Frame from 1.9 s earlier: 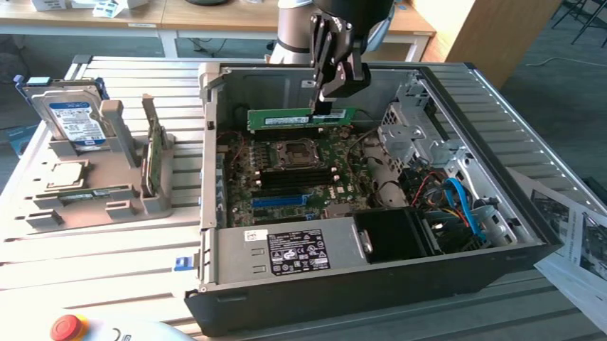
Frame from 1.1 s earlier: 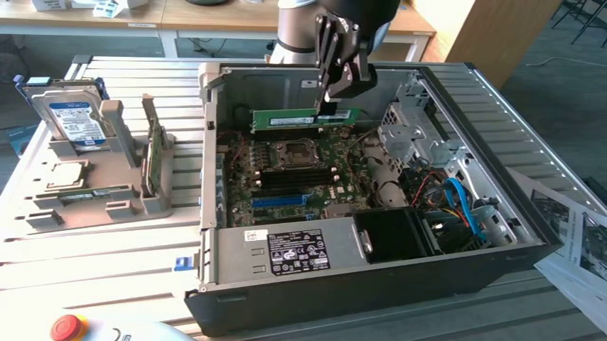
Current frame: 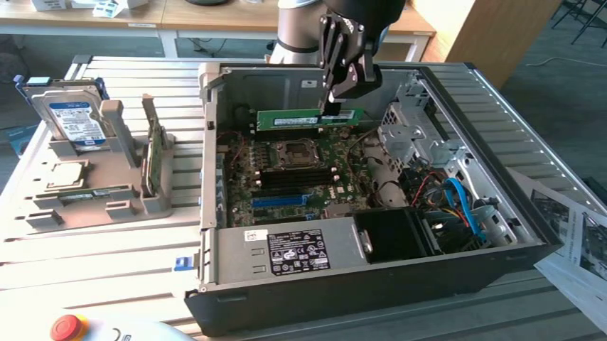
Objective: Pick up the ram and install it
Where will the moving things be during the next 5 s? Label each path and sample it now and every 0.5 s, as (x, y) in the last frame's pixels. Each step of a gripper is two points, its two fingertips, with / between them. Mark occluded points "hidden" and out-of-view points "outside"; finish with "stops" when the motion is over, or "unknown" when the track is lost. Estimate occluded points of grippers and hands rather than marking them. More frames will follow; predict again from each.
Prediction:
green RAM stick: (310, 119) (310, 119) (309, 118) (309, 116) (308, 113) (308, 110) (308, 107) (307, 104) (307, 102) stops
gripper: (326, 113)/(327, 114) (326, 113)/(326, 114) (325, 112)/(326, 113) (325, 109)/(325, 110) (324, 106)/(324, 107) (323, 103)/(324, 104) (323, 101)/(323, 102) (322, 98)/(322, 99) (321, 96)/(322, 97) stops

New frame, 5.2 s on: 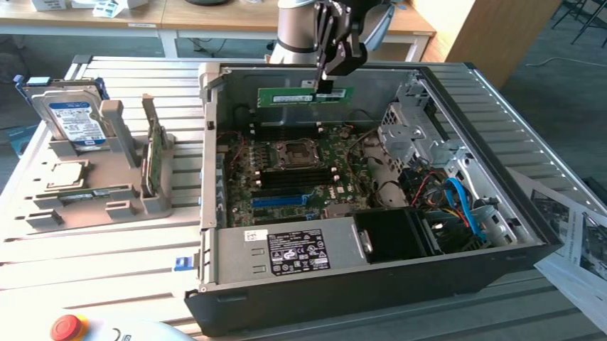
green RAM stick: (305, 98) (305, 97) (305, 97) (305, 99) (304, 101) (304, 104) (303, 106) (303, 108) (303, 110) stops
gripper: (320, 91)/(320, 92) (320, 90)/(320, 91) (320, 90)/(320, 91) (319, 92)/(320, 93) (319, 95)/(319, 96) (318, 97)/(319, 98) (318, 100)/(318, 101) (317, 102)/(318, 103) (317, 104)/(317, 105) stops

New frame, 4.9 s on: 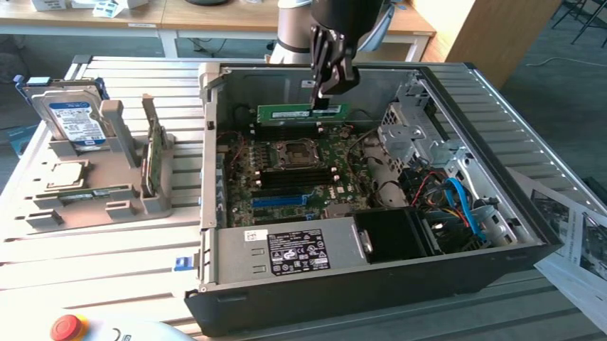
green RAM stick: (303, 114) (302, 116) (302, 119) (302, 121) (301, 125) (301, 128) (301, 130) (301, 132) (300, 134) stops
gripper: (316, 108)/(317, 108) (316, 110)/(316, 110) (316, 113)/(316, 114) (315, 116)/(315, 117) (314, 120)/(314, 120) (314, 123)/(314, 124) (313, 125)/(314, 126) (313, 127)/(313, 128) (313, 129)/(313, 130) (312, 132)/(312, 132) (312, 134)/(312, 135)

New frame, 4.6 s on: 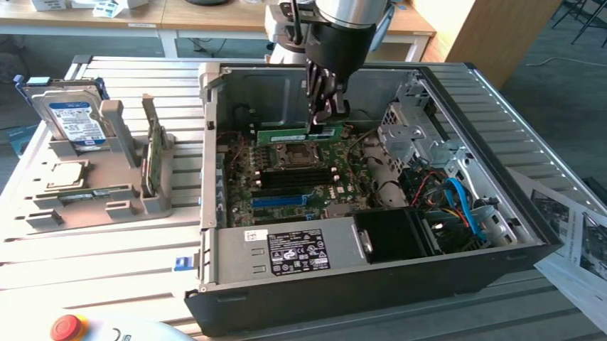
green RAM stick: (300, 136) (299, 139) (299, 141) stops
gripper: (312, 132)/(312, 133) (312, 134)/(312, 135) (311, 137)/(311, 138) stops

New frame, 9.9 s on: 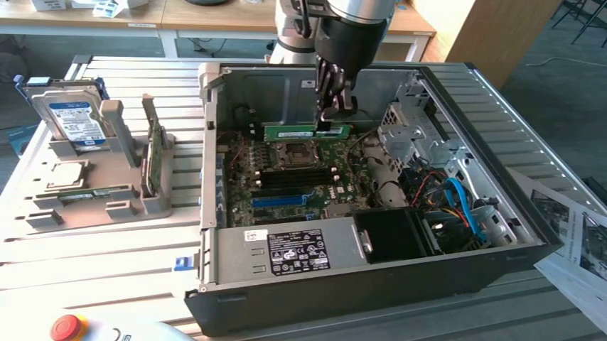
green RAM stick: (307, 133) (307, 136) (306, 139) (306, 142) (306, 146) (305, 149) (305, 152) (304, 155) (304, 158) (303, 161) (303, 164)
gripper: (320, 129)/(320, 130) (319, 131)/(320, 132) (319, 135)/(319, 136) (318, 138)/(318, 139) (317, 142)/(317, 142) (316, 145)/(317, 146) (316, 149)/(316, 150) (315, 152)/(315, 153) (314, 155)/(315, 156) (314, 158)/(314, 158) (313, 160)/(314, 161)

